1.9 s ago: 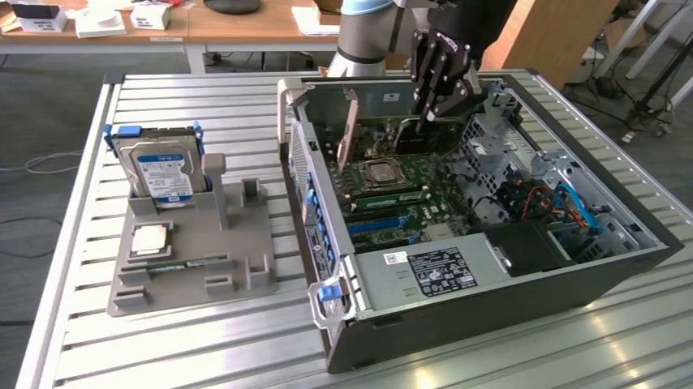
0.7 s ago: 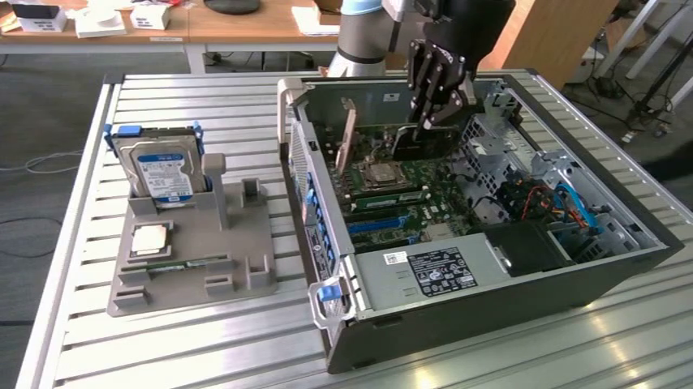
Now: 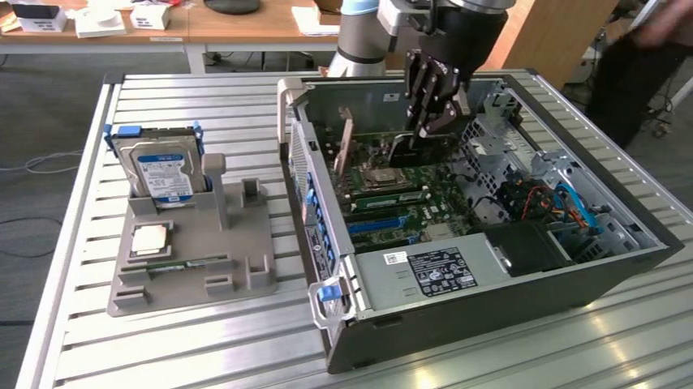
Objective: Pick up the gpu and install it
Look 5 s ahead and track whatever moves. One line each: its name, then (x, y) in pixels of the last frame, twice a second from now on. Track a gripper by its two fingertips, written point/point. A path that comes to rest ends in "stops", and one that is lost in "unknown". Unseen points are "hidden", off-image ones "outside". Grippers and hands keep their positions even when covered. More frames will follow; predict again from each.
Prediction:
graphics card with metal bracket: (392, 151) (391, 157) (389, 162) (388, 166) (387, 171) (387, 173) (389, 175) (388, 179) (387, 183) (386, 187) (386, 190)
gripper: (410, 136)/(415, 145) (407, 141)/(412, 150) (405, 146)/(410, 155) (403, 151)/(408, 160) (401, 156)/(406, 165) (401, 158)/(406, 166) (403, 161)/(408, 170) (402, 164)/(406, 173) (400, 168)/(405, 177) (399, 173)/(403, 182) (398, 176)/(402, 185)

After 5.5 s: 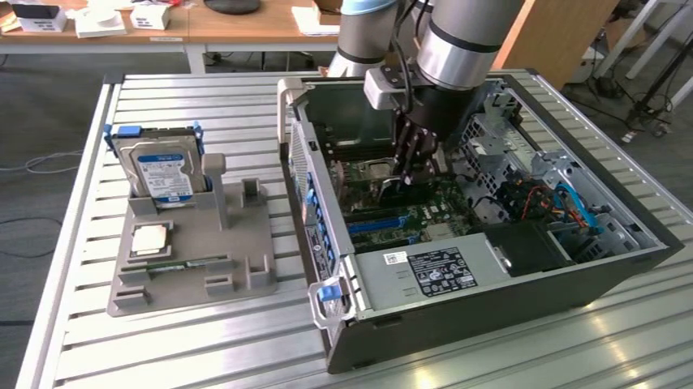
graphics card with metal bracket: (386, 192) (385, 195) (384, 197) (384, 198) (384, 199) (384, 201) (384, 202) stops
gripper: (397, 178)/(401, 187) (397, 181)/(402, 190) (397, 183)/(401, 192) (396, 184)/(400, 193) (395, 185)/(399, 194) (395, 186)/(399, 195) (394, 188)/(398, 197) stops

